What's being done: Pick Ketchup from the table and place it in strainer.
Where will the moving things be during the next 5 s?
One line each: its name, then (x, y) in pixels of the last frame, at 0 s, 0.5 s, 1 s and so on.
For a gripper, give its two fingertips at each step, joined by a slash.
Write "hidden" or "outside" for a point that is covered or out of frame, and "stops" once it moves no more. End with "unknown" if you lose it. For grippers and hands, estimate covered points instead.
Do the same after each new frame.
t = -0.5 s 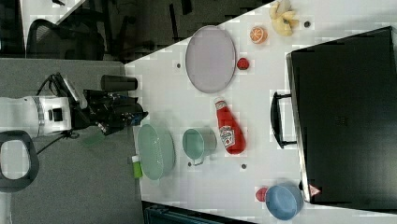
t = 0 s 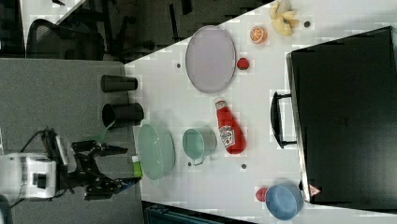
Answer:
red ketchup bottle: (230, 128) (230, 128) (230, 128) (230, 128) (229, 127) (229, 127) (215, 127) (189, 130) (155, 136) (130, 142) (142, 148)
black robot gripper: (128, 150)/(139, 180) (164, 145)/(173, 162) (200, 139)/(208, 145) (215, 136)/(222, 138) (223, 133)/(230, 136) (232, 131)/(238, 133) (220, 130)/(227, 132) (194, 132)/(201, 135) (160, 140)/(166, 141) (135, 147)/(141, 148) (147, 152)/(153, 154)

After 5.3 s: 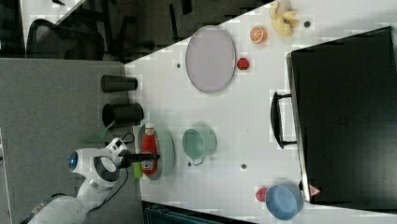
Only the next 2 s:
black robot gripper: (153, 155)/(159, 157) (148, 151)/(154, 151) (144, 136)/(154, 143) (139, 120)/(153, 135) (137, 112)/(153, 131)

